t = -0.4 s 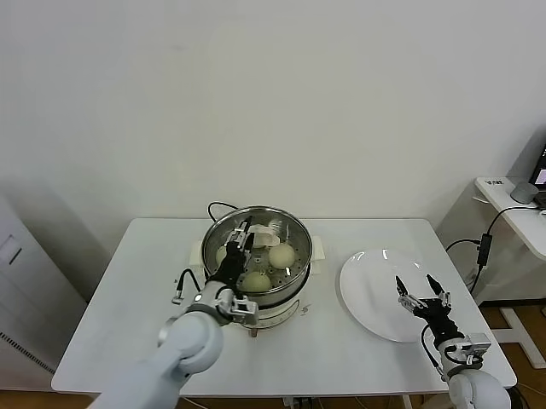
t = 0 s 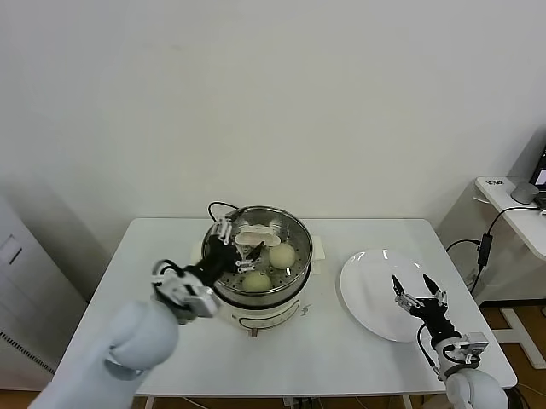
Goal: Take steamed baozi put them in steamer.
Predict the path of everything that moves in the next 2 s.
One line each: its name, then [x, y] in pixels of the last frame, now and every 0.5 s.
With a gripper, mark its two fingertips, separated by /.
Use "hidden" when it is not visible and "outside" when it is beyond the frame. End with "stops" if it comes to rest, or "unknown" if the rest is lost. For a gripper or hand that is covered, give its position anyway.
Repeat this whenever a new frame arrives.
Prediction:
robot's left gripper: [244, 212]/[260, 243] [166, 185]/[203, 201] [138, 242]/[171, 247] [145, 277]/[176, 279] [148, 283]/[179, 285]
robot's right gripper: [427, 277]/[398, 276] [429, 276]/[399, 275] [438, 283]/[406, 282] [445, 289]/[411, 288] [443, 292]/[410, 291]

